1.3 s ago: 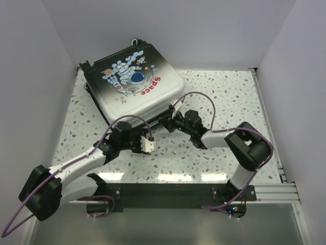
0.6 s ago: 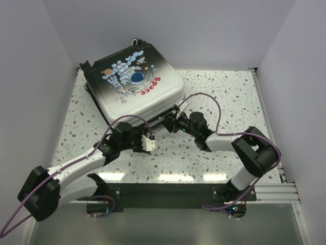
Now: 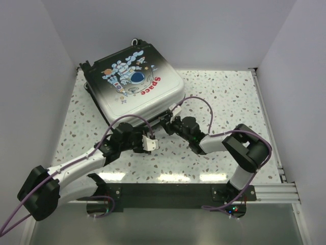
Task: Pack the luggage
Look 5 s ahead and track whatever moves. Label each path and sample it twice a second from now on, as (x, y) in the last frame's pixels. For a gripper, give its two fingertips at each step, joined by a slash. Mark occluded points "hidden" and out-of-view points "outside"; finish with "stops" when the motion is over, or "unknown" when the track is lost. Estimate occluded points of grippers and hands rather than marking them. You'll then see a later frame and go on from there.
robot's left gripper: (148, 131)/(149, 144) (148, 131)/(149, 145) (148, 130)/(150, 143) (155, 126)/(157, 137) (160, 123)/(162, 132) (158, 125)/(158, 125) (150, 128)/(152, 135) (153, 127)/(156, 137) (156, 125)/(159, 136) (157, 124)/(161, 134) (158, 124)/(159, 126)
robot's right gripper: (160, 122)/(161, 121) (159, 120)/(162, 117) (160, 119)/(160, 119) (162, 118)/(162, 118) (165, 116)/(165, 116) (167, 114)/(167, 114) (169, 114)/(169, 114) (170, 113)/(170, 113) stops

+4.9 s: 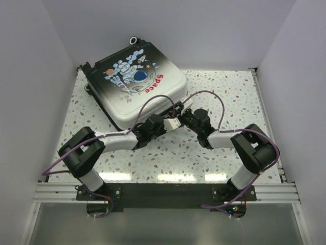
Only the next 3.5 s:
space-print hard-shell suitcase: (135, 86) (133, 90) (132, 93) (130, 91) (128, 89) stops
robot's left gripper: (158, 124)/(159, 126) (151, 132)/(152, 135) (138, 138)/(139, 140) (135, 136)/(135, 138) (133, 130)/(134, 134) (135, 126)/(139, 143) (145, 97)/(155, 116) (140, 77)/(154, 88)
robot's right gripper: (171, 113)/(171, 113) (179, 113)/(179, 113) (180, 118)/(180, 118) (178, 106)/(178, 106) (173, 99)/(173, 99) (180, 94)/(188, 86) (188, 88)/(202, 78) (205, 93)/(222, 88)

